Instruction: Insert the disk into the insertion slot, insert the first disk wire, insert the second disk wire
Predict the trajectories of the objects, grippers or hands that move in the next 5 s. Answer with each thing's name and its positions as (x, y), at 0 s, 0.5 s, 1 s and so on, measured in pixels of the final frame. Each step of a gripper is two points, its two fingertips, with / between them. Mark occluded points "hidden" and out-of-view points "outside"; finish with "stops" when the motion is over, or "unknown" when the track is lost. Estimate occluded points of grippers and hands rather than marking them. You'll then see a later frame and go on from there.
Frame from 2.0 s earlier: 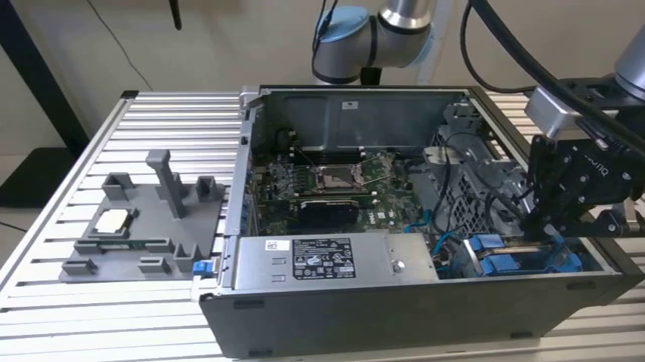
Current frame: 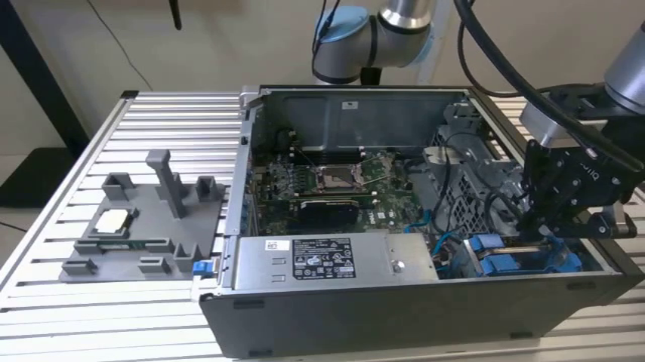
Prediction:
black disk cable: (501, 202) (502, 200) (503, 197) (504, 195) (505, 193) stops

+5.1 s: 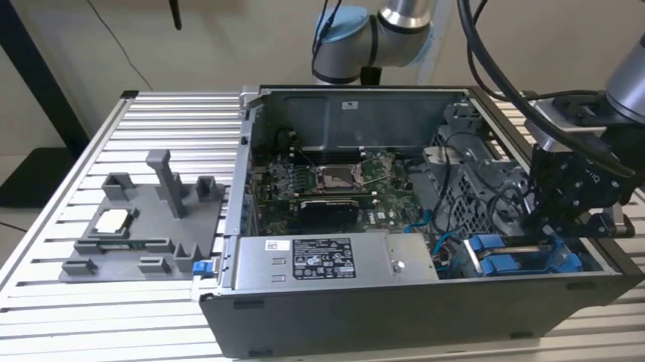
gripper: (531, 230)/(535, 236) (530, 231)/(534, 239) (533, 223)/(541, 235) (538, 216)/(546, 228) (544, 208)/(553, 220) (551, 199)/(559, 211) (551, 198)/(560, 210) (552, 197)/(561, 209) (556, 197)/(565, 209) stops

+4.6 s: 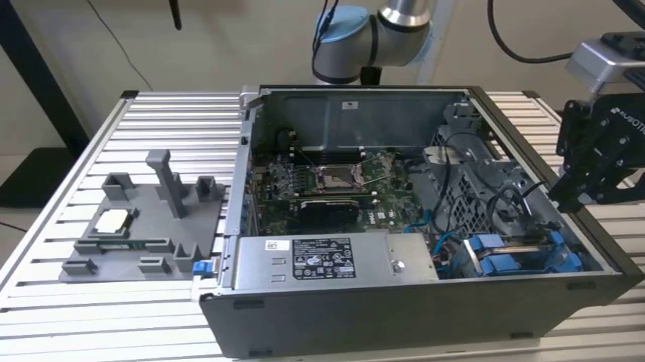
gripper: (558, 197)/(567, 209) (558, 197)/(567, 209) (562, 191)/(572, 202) (566, 185)/(575, 197) (567, 185)/(577, 197) (567, 185)/(577, 197) (566, 183)/(576, 195) (565, 182)/(574, 193) stops

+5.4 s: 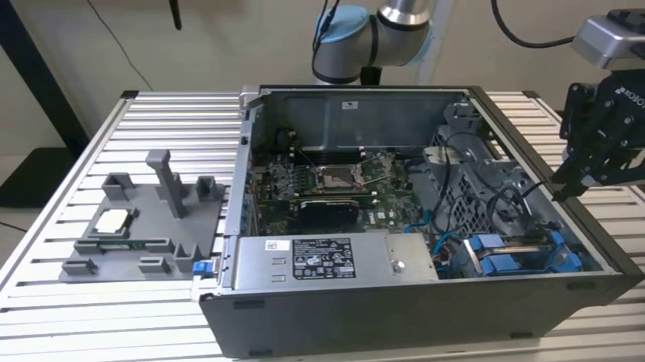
black disk cable: (507, 190) (507, 190) (507, 190) (507, 190) (505, 190) (503, 189) (502, 189) (499, 188) (496, 186) (493, 185) (491, 183)
gripper: (561, 181)/(570, 193) (559, 187)/(568, 198) (560, 187)/(569, 198) (558, 184)/(566, 195) (553, 177)/(560, 188) (550, 176)/(556, 187) (551, 180)/(554, 184) (549, 179)/(551, 183) (542, 176)/(545, 180) (535, 174)/(537, 178) (529, 170)/(531, 175)

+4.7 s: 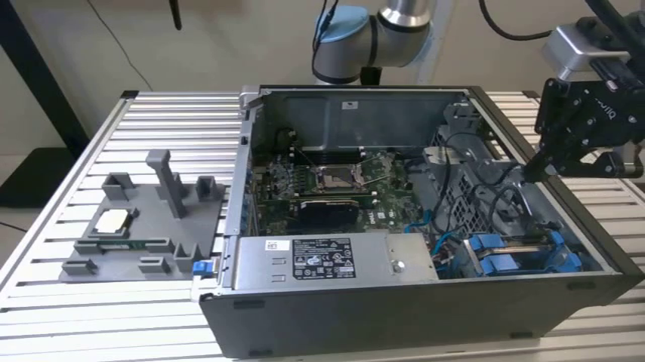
gripper: (532, 173)/(534, 177) (527, 169)/(529, 174) (525, 169)/(527, 173) (525, 169)/(527, 173) (523, 169)/(525, 174) (520, 171)/(522, 176) (517, 175)/(519, 179) (520, 182)/(522, 186) (522, 188)/(524, 192) stops

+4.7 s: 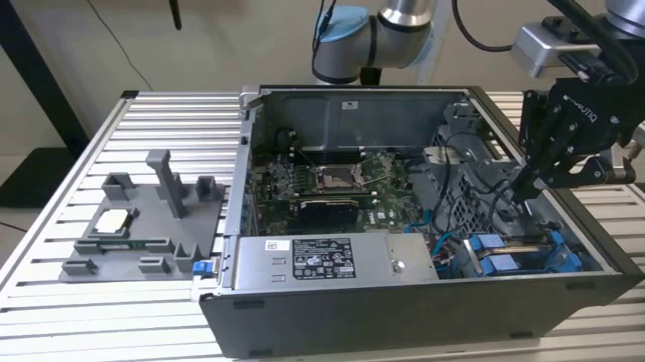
gripper: (522, 190)/(525, 194) (522, 190)/(525, 194) (521, 191)/(524, 196) (520, 193)/(523, 197) (519, 195)/(522, 199) (518, 197)/(520, 201) (517, 198)/(520, 202) (516, 200)/(518, 204) (514, 203)/(517, 207) (514, 206)/(517, 210) (514, 208)/(517, 212)

